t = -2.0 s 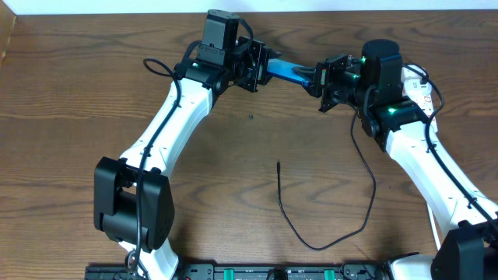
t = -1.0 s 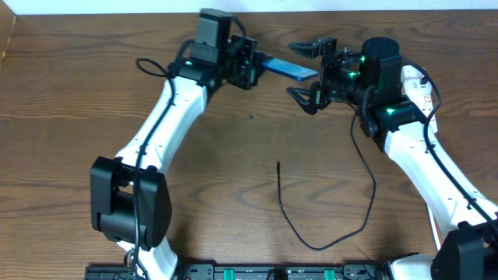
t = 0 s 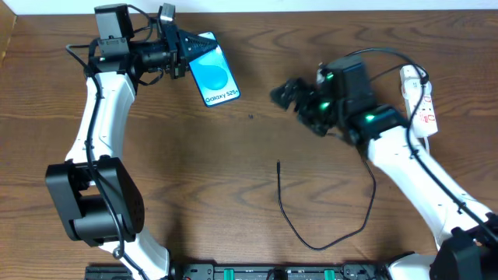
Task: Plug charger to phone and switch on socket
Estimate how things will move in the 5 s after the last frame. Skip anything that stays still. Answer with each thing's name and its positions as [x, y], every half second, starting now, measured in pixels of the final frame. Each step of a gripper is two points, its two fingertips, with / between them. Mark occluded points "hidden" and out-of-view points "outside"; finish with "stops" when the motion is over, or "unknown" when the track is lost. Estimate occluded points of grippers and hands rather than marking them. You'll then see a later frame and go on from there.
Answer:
blue-screen smartphone: [212, 69] [206, 69] [205, 68] [205, 68] [205, 68] [205, 68] [205, 68] [205, 68] [204, 68] [190, 63] [183, 51]
black charging cable: [350, 165] [350, 165] [350, 165] [350, 165] [350, 165] [350, 165] [350, 165] [349, 165] [333, 159] [322, 151] [315, 144]
robot's left gripper: [214, 45]/[214, 44] [208, 44]/[208, 43] [208, 44]/[208, 43] [208, 44]/[208, 43] [208, 44]/[208, 43] [208, 44]/[208, 43] [208, 44]/[208, 43] [208, 44]/[208, 43] [206, 44]/[206, 43] [188, 39]/[188, 39] [183, 20]/[183, 20]
robot's right gripper: [270, 98]/[296, 117] [267, 142]/[304, 149] [264, 154]/[300, 159] [259, 170]/[287, 171] [262, 173]/[287, 174] [268, 173]/[282, 173] [270, 173]/[281, 173] [274, 173]/[274, 173] [238, 155]/[238, 155] [219, 142]/[219, 142] [212, 130]/[212, 130]

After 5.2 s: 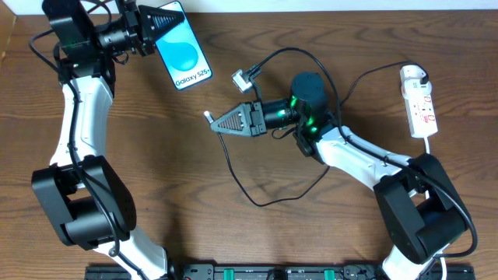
blue-screen smartphone: [181, 46] [181, 44] [191, 41] [192, 41] [192, 41] [195, 42] [198, 43] [198, 43] [199, 45] [201, 46] [203, 48]
black charging cable: [313, 142] [309, 131] stops
robot's left gripper: [182, 17]/[181, 16] [181, 15]/[181, 14] [192, 13]/[192, 12] [193, 13]/[193, 12] [193, 13]/[193, 12] [196, 14]/[196, 13] [201, 14]/[201, 13] [201, 14]/[200, 13] [205, 15]/[205, 14] [206, 17]/[206, 16] [210, 18]/[210, 17]
robot's right gripper: [213, 126]/[213, 126] [213, 107]/[213, 107] [213, 101]/[213, 101] [213, 100]/[213, 100] [213, 100]/[213, 100] [213, 100]/[213, 100] [215, 99]/[215, 99] stops

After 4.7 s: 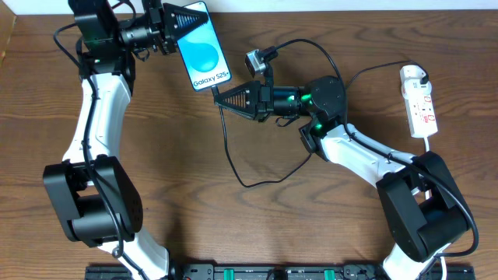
blue-screen smartphone: [202, 47] [204, 48] [208, 51] [208, 52] [209, 52] [209, 53] [212, 60] [222, 70] [229, 88] [238, 105] [252, 121]
black charging cable: [309, 128] [310, 129] [310, 131] [310, 131] [310, 131] [310, 132] [310, 135] [314, 139] [319, 147] [325, 156] [330, 163]
robot's left gripper: [207, 17]/[207, 17] [210, 17]/[210, 16] [215, 22]/[215, 21] [215, 22]/[215, 22] [215, 22]/[215, 22] [215, 22]/[215, 22] [217, 31]/[217, 30] [239, 41]/[239, 41] [247, 54]/[247, 53] [239, 88]/[239, 88] [259, 102]/[260, 102]
robot's right gripper: [217, 100]/[217, 100] [221, 98]/[221, 98] [229, 81]/[225, 95] [252, 75]/[249, 85] [255, 96]/[264, 114] [270, 126]/[290, 141] [299, 121]/[326, 134] [324, 123]/[355, 137] stops

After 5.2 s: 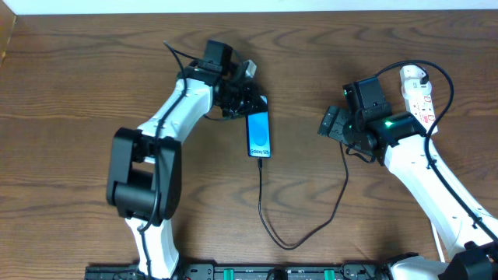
blue-screen smartphone: [258, 127] [264, 130] [271, 128] [273, 130] [272, 135] stops
robot's left gripper: [265, 110]/[266, 109] [270, 111]/[271, 110] [276, 112]/[277, 111] [278, 113]/[279, 113] [276, 121]/[277, 120] [275, 121]/[278, 120] [271, 123]/[282, 118] [269, 123]/[288, 114] [258, 123]/[280, 114] [251, 121]/[274, 113] [233, 116]/[259, 109]

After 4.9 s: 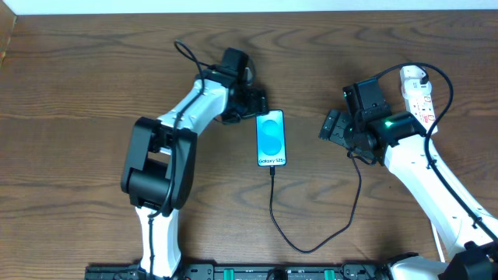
robot's left gripper: [241, 118]/[267, 111] [193, 103]/[225, 99] [178, 102]/[213, 98] stops
robot's right gripper: [326, 128]/[359, 143] [325, 128]/[360, 144] [325, 128]/[360, 144] [324, 128]/[360, 142] [323, 125]/[361, 132] [345, 106]/[385, 113] [373, 105]/[413, 115] [404, 100]/[441, 114] [428, 93]/[459, 107] [419, 89]/[449, 99] [405, 92]/[433, 100]

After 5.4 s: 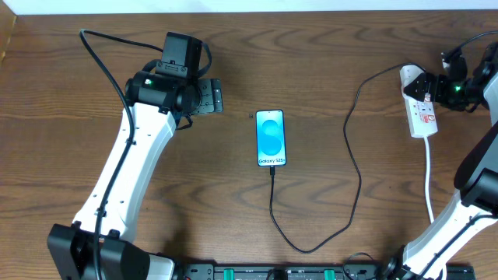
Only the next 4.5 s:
robot's right gripper: [406, 90]/[434, 97] [405, 89]/[433, 96] [401, 87]/[429, 94] [400, 91]/[427, 97] [400, 90]/[427, 97] [399, 91]/[427, 97] [399, 92]/[426, 98] [397, 93]/[424, 100] [402, 109]/[431, 122] [440, 89]/[478, 109]

